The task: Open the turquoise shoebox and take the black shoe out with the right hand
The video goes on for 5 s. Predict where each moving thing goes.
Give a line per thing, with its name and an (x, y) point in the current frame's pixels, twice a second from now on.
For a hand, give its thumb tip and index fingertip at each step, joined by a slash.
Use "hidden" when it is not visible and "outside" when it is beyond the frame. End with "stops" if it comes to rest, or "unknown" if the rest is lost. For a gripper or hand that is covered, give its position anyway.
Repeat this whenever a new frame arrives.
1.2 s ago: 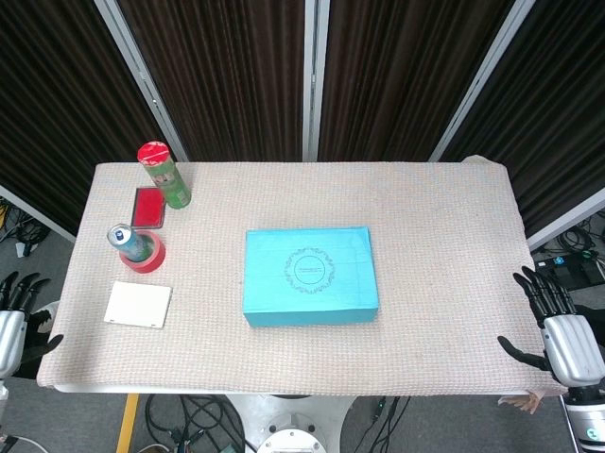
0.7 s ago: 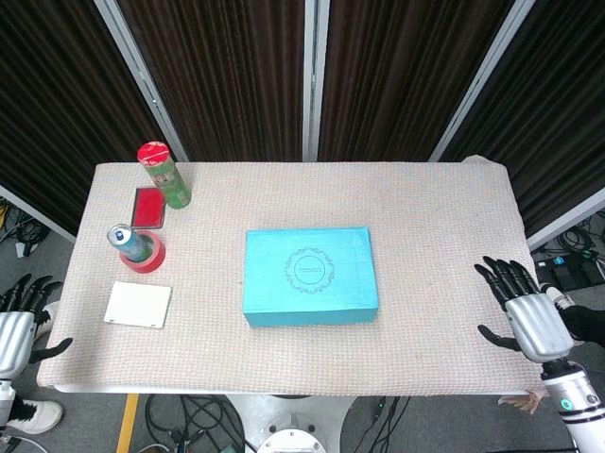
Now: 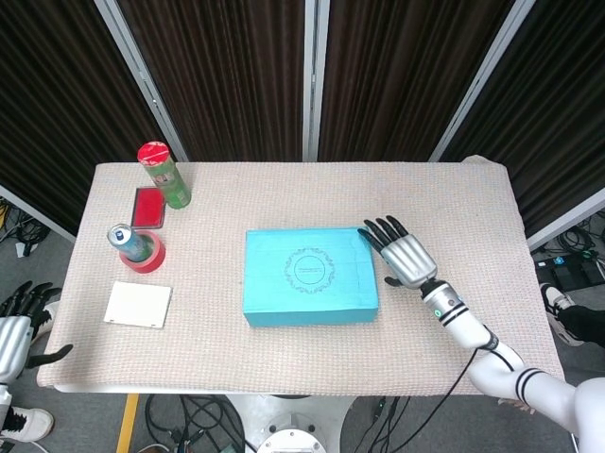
turquoise shoebox: (310, 276) (299, 276) (294, 284) (282, 272) (289, 243) (289, 249) (288, 251) (287, 250) (303, 249) (303, 253) (295, 258)
black shoe: hidden hidden hidden (285, 280) (285, 280) (285, 280) (285, 280) (282, 277) (299, 258) (299, 260) (289, 273)
right robot hand: (386, 279)/(358, 230) (364, 273)/(334, 241) (364, 281)/(335, 249) (360, 257)/(354, 221) (350, 212)/(368, 180) (334, 261)/(329, 206) (311, 299)/(278, 250) (291, 293)/(268, 262) (310, 273)/(290, 244) (312, 276)/(291, 240) (304, 287)/(282, 244)

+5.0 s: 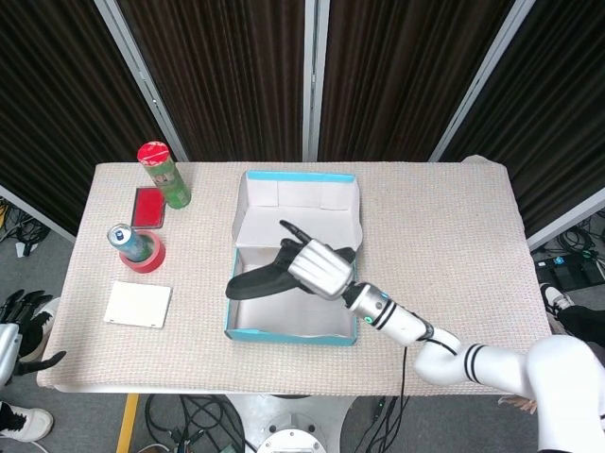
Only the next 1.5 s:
black shoe: (288, 274) (406, 243) (409, 264) (409, 262)
right robot hand: (303, 288)/(282, 244) (413, 264)/(399, 225) (418, 282)/(407, 232) (419, 284)/(415, 226)

